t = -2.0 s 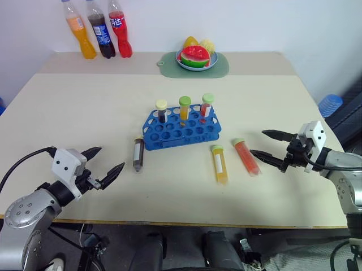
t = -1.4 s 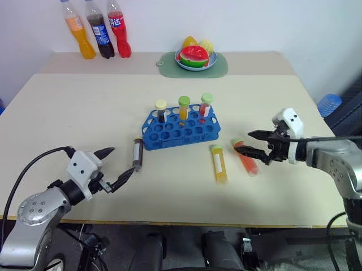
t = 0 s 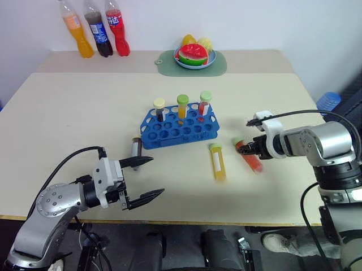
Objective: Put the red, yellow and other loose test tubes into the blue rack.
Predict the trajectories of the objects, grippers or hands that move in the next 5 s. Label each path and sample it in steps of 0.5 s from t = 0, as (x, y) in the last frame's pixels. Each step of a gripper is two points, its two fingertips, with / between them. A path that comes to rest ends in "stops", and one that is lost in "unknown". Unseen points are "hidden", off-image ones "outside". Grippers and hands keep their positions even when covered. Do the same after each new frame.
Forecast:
red test tube with green cap: (248, 155) (235, 122) (213, 113) (202, 113) (201, 109) (206, 110) (206, 112) (204, 115) (207, 117) (210, 120) (210, 120)
left gripper: (154, 159)/(165, 189) (139, 154)/(156, 178) (134, 150)/(152, 171) (133, 150)/(152, 171) (130, 150)/(150, 171) (128, 151)/(149, 171) (128, 150)/(148, 170) (133, 148)/(152, 169) (143, 146)/(161, 166) (154, 145)/(169, 164) (159, 155)/(170, 180)
right gripper: (243, 146)/(238, 150) (238, 112)/(226, 117) (220, 103)/(206, 107) (208, 103)/(195, 107) (207, 98)/(194, 102) (212, 100)/(199, 103) (211, 103)/(199, 106) (210, 112)/(198, 116) (218, 131)/(205, 136) (225, 151)/(212, 156) (218, 152)/(204, 156)

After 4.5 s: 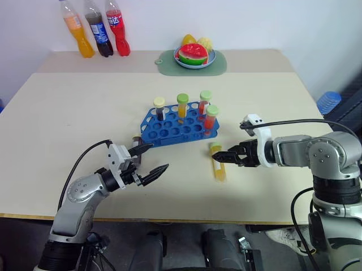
yellow test tube with green cap: (218, 162) (218, 162) (221, 162) (204, 142) (180, 114) (178, 116) (178, 117) (179, 119) (182, 126) stops
left gripper: (154, 145)/(169, 164) (159, 155)/(170, 180) (161, 154)/(172, 180) (157, 151)/(167, 175) (149, 148)/(160, 171) (141, 146)/(155, 166) (139, 146)/(154, 166) (136, 145)/(153, 164) (129, 139)/(149, 151) (131, 143)/(142, 141) (129, 149)/(139, 149)
right gripper: (225, 151)/(212, 156) (218, 152)/(204, 156) (221, 153)/(212, 158) (206, 132)/(194, 138) (186, 102)/(170, 110) (183, 107)/(170, 112) (182, 107)/(170, 113) (184, 111)/(172, 119) (190, 121)/(174, 145) (203, 141)/(200, 174) (194, 142)/(193, 176)

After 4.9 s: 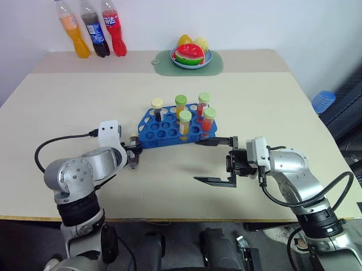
dark test tube with cream cap: (134, 151) (126, 158) (131, 139) (145, 126) (158, 118) (167, 119) (166, 119) (166, 119) (166, 119) (164, 120) (168, 120)
left gripper: (131, 148)/(141, 148) (122, 152)/(132, 153) (124, 132)/(140, 134) (139, 119)/(153, 120) (152, 110)/(165, 113) (162, 113)/(175, 115) (160, 113)/(173, 115) (160, 113)/(173, 115) (161, 112)/(174, 115) (159, 113)/(172, 116) (163, 114)/(176, 117)
right gripper: (195, 143)/(193, 177) (192, 140)/(191, 173) (196, 129)/(192, 158) (221, 136)/(212, 163) (233, 144)/(222, 169) (240, 149)/(228, 173) (242, 149)/(229, 173) (240, 149)/(227, 172) (238, 148)/(225, 171) stops

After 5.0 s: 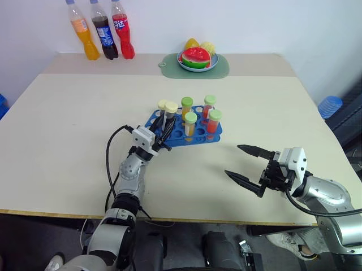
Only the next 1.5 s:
dark test tube with cream cap: (168, 120) (168, 120) (169, 120) (164, 128)
left gripper: (163, 114)/(176, 117) (164, 114)/(176, 116) (164, 114)/(176, 116) (157, 122)/(174, 134)

